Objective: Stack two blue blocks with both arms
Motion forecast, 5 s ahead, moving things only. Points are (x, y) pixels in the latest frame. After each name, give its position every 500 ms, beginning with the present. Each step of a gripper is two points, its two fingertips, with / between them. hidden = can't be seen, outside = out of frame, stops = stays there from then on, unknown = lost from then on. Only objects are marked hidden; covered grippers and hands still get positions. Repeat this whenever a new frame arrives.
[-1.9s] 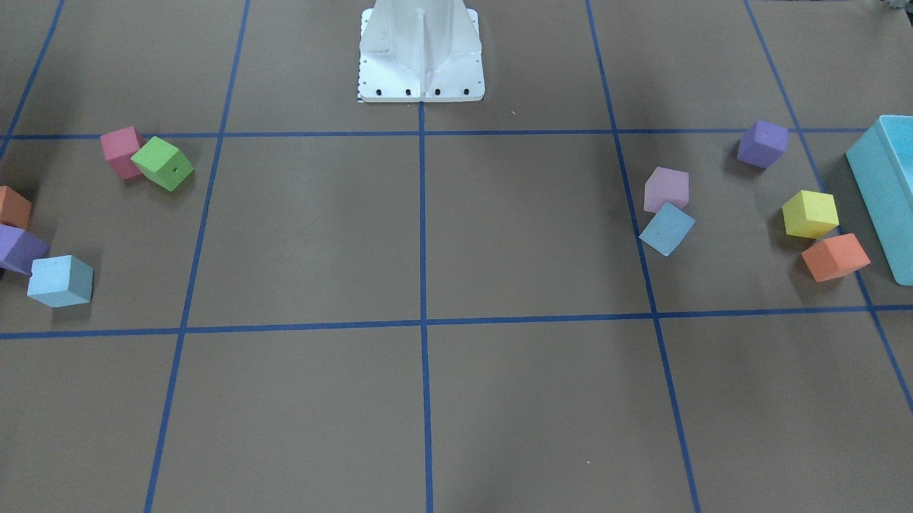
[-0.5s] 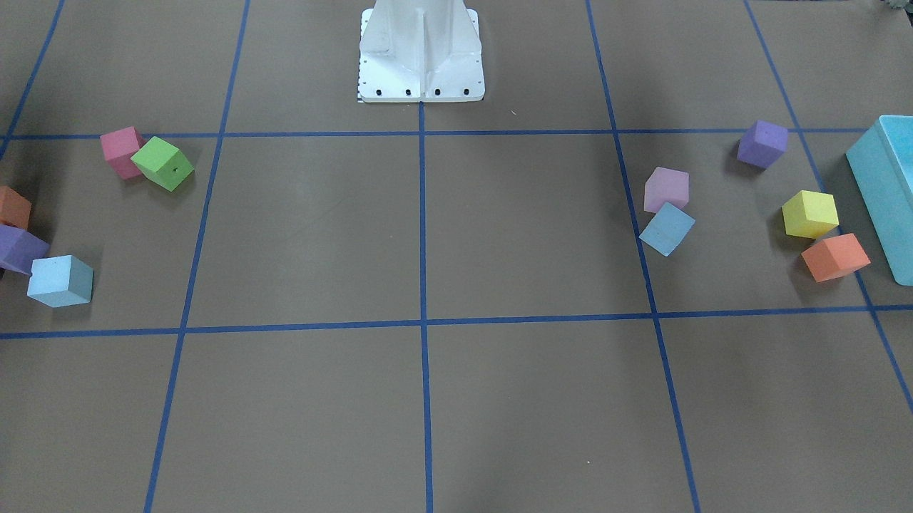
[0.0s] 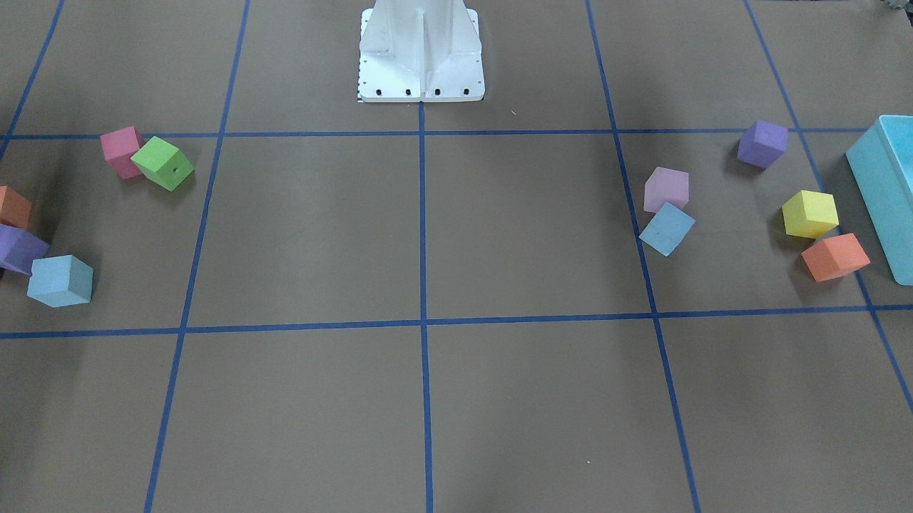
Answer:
light blue block: (60, 281) (60, 281) (60, 281) (60, 281) (75, 285) (108, 289) (246, 273) (344, 256) (401, 238) (424, 231) (422, 231)
robot's right gripper: outside (43, 272)/outside (69, 279)/(10, 293) (81, 279)/(23, 292) (84, 281)/(44, 291) (126, 286)/(91, 298) (261, 283)/(227, 290) (393, 248)/(360, 247) (444, 236)/(413, 235) (437, 236)/(407, 236) (435, 235)/(405, 236)

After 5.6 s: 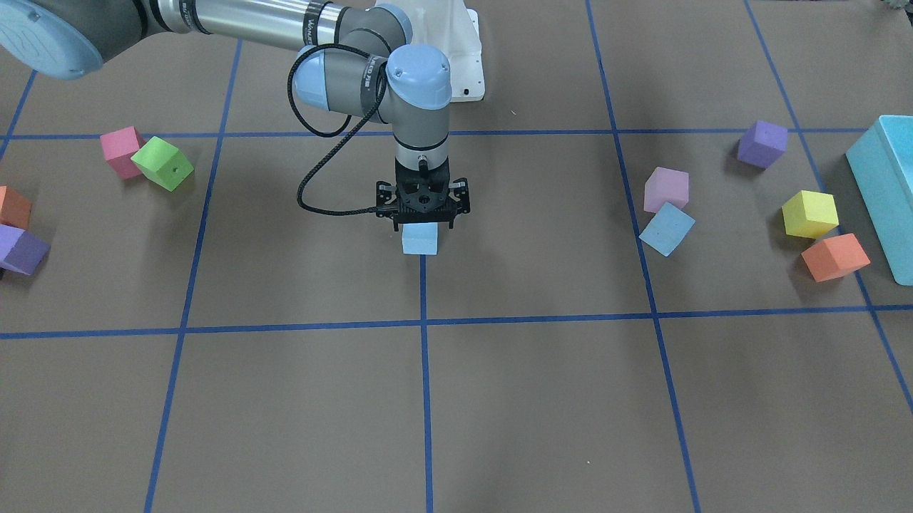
light blue block: (666, 229) (666, 229) (666, 229) (666, 229) (666, 229) (666, 229) (666, 229) (666, 229) (663, 228) (660, 226) (644, 224)
robot's left gripper: outside outside outside (907, 253)/(837, 220) (765, 254)/(712, 219) (710, 252)/(665, 221) (706, 246)/(663, 218) (704, 245)/(662, 218) (690, 235)/(650, 208) (686, 234)/(646, 209) (668, 235)/(635, 215)
robot's right gripper: (446, 228)/(397, 230) (382, 225)/(323, 227) (194, 275)/(120, 281) outside outside outside stops

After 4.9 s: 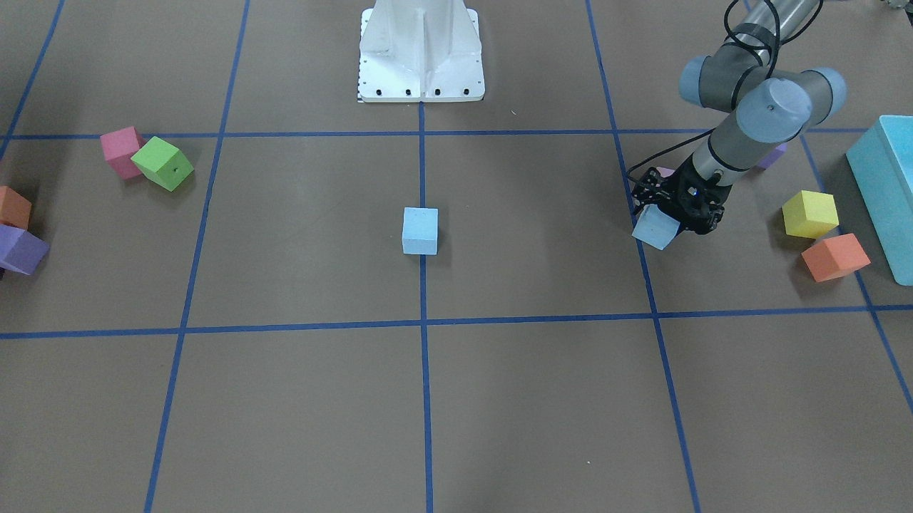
light blue block: (658, 225) (597, 218) (537, 212) (477, 208) (418, 215) stops
robot's left gripper: (672, 235)/(635, 212) (651, 231)/(626, 215) (583, 230)/(555, 216) (484, 209)/(451, 202) (431, 218)/(398, 214) (437, 220)/(405, 216) (439, 220)/(406, 217) (443, 217)/(398, 213) (444, 208)/(392, 201) (511, 183)/(453, 169) (687, 214)/(627, 190)

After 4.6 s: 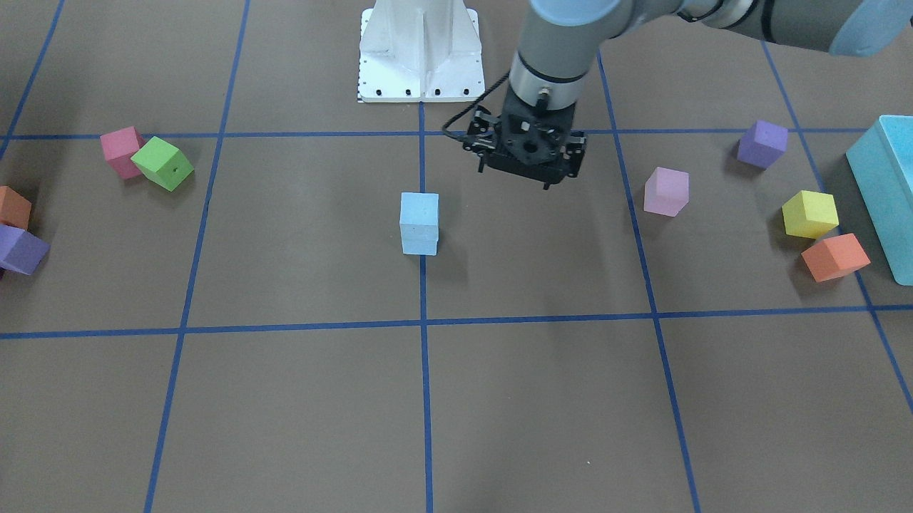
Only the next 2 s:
robot's left gripper: (548, 184)/(489, 168) (730, 219)/(669, 194) (908, 213)/(841, 199) outside/(910, 180) outside

